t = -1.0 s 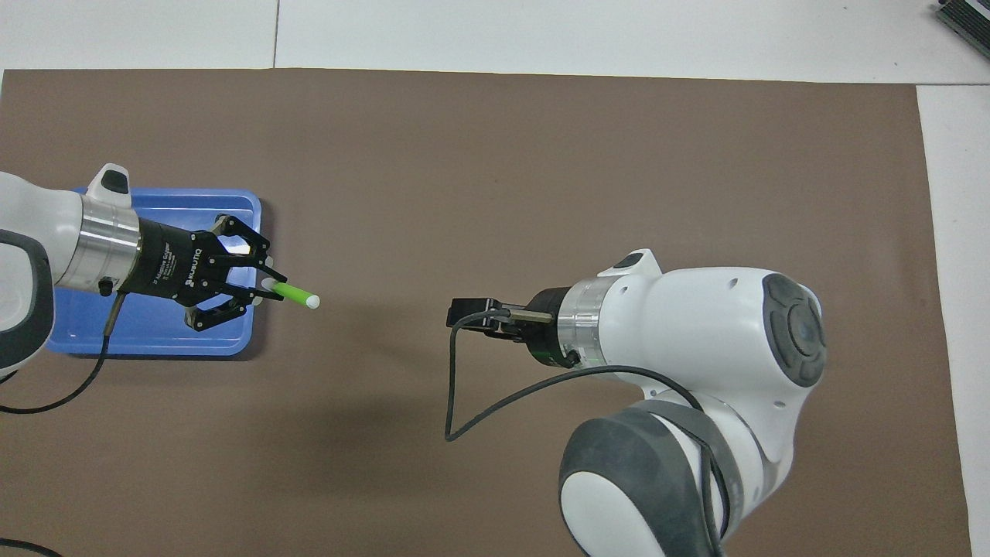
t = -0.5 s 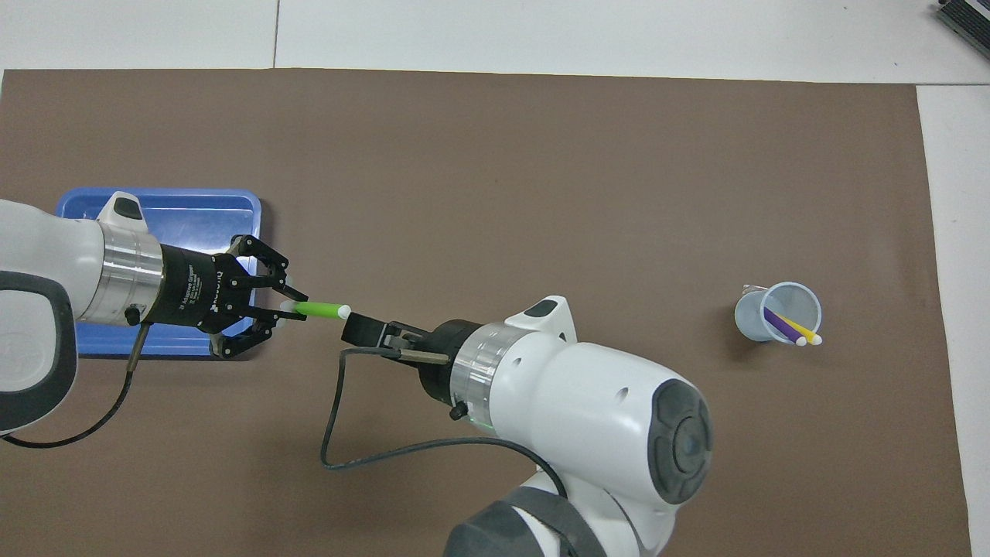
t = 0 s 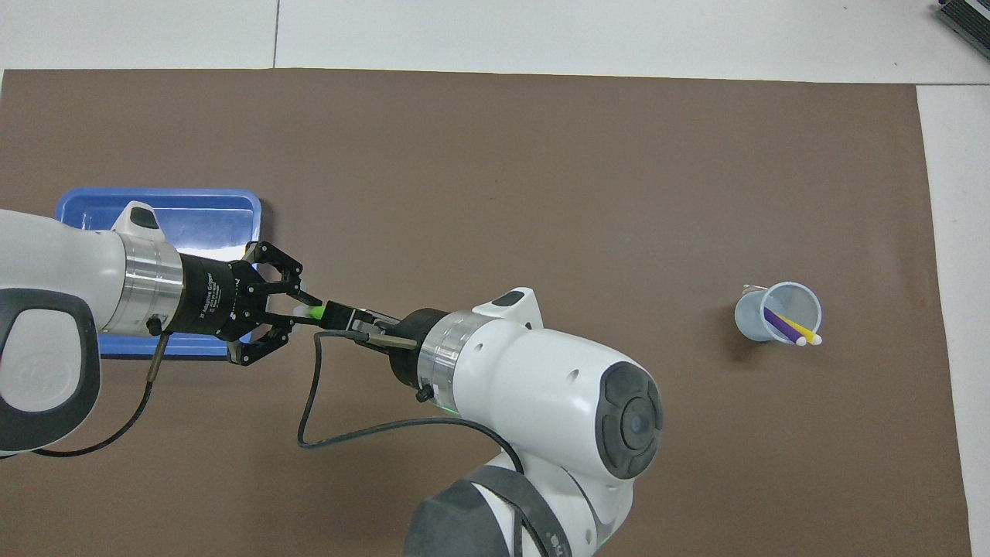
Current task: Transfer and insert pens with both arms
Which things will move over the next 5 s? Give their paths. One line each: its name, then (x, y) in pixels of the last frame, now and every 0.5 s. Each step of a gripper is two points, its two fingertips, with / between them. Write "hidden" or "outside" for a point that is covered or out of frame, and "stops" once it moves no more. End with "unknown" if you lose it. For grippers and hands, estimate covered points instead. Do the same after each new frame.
green pen: (326, 313) (327, 314) (333, 317) (333, 317) (370, 311) (493, 318) (690, 328) (796, 297) (808, 290) (792, 301) (780, 297)
robot's left gripper: (317, 301)/(315, 317) (316, 301)/(314, 317) (320, 304)/(317, 320) (320, 304)/(318, 320) (319, 291)/(313, 332) (316, 281)/(307, 342) (307, 300)/(279, 351) (226, 316)/(177, 335) (168, 301)/(103, 312) (139, 286)/(66, 295) (111, 266)/(31, 273)
robot's right gripper: (388, 334)/(330, 315) (373, 327)/(336, 314) (356, 321)/(343, 317) (356, 321)/(343, 316) (395, 313)/(382, 310) (519, 314)/(506, 314) (719, 316)/(709, 322) (810, 280)/(803, 292) (822, 277)/(816, 288) (818, 289)/(807, 311) (838, 262)/(804, 319)

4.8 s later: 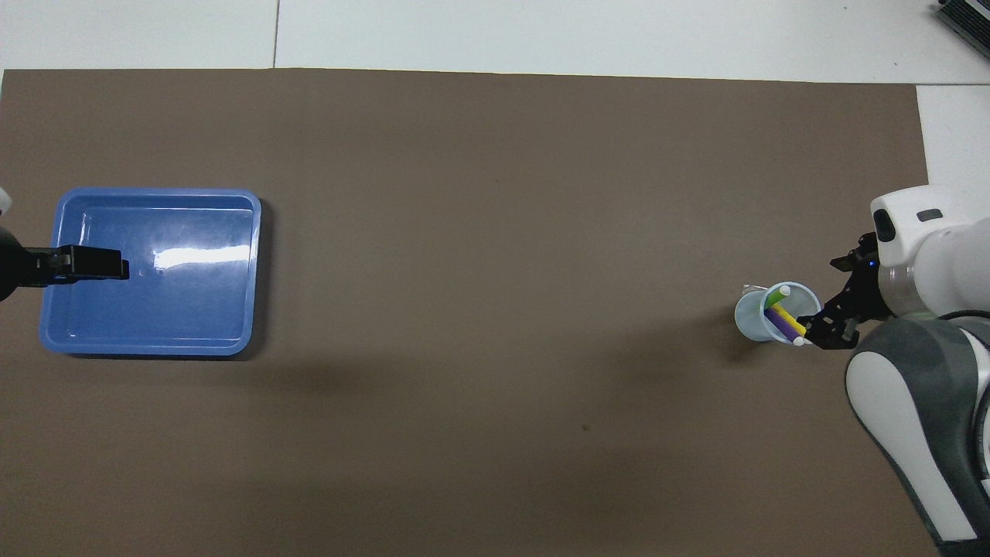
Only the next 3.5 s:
robot's left gripper: (120, 269)/(43, 276) (81, 267)/outside (86, 258)/outside stops
robot's right gripper: (835, 269)/(805, 320) (830, 255)/(796, 314) (834, 261)/(784, 312) (814, 234)/(757, 277) (824, 232)/(765, 274) (831, 234)/(769, 273) (843, 234)/(778, 268) (888, 240)/(817, 270)

